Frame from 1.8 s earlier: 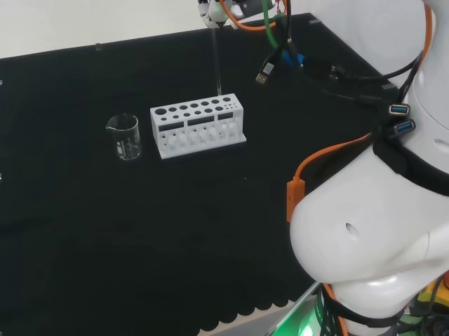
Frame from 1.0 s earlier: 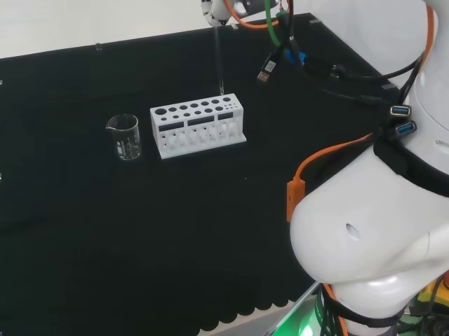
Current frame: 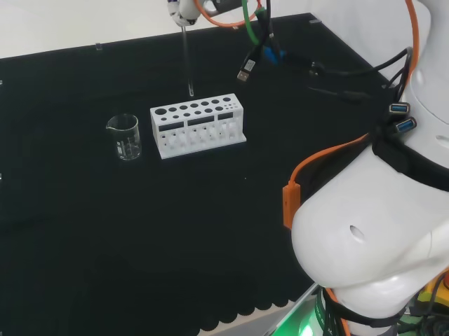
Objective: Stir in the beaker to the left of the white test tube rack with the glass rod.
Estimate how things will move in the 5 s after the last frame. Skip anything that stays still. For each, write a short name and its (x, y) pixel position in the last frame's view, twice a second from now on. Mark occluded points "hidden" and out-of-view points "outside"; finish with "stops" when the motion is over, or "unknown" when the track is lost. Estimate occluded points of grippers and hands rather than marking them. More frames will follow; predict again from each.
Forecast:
glass rod: (187, 58) (161, 57) (138, 66) (119, 73) (119, 72) (118, 73) (116, 80) (116, 91) (117, 103) (118, 112) (115, 114)
robot's hand: (187, 14) (160, 12) (134, 19) (114, 26) (121, 23) (112, 25) (109, 35) (109, 49) (113, 62) (113, 74) (110, 75)

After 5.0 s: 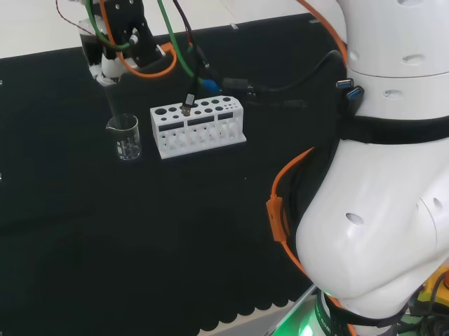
glass rod: (115, 114) (110, 102) (121, 99) (125, 106) (122, 112) (118, 118) (113, 112) (112, 107) (117, 108) (117, 111) (114, 114)
robot's hand: (110, 75) (107, 61) (117, 57) (126, 62) (113, 75) (114, 81) (102, 65) (106, 66) (115, 66) (110, 72) (108, 78)

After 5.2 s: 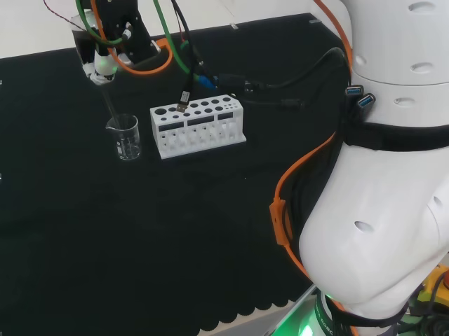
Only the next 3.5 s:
glass rod: (113, 113) (111, 112) (107, 113) (110, 119) (118, 114) (126, 110) (128, 108) (132, 108)
robot's hand: (105, 73) (103, 72) (97, 74) (103, 81) (106, 72) (122, 70) (125, 67) (131, 69)

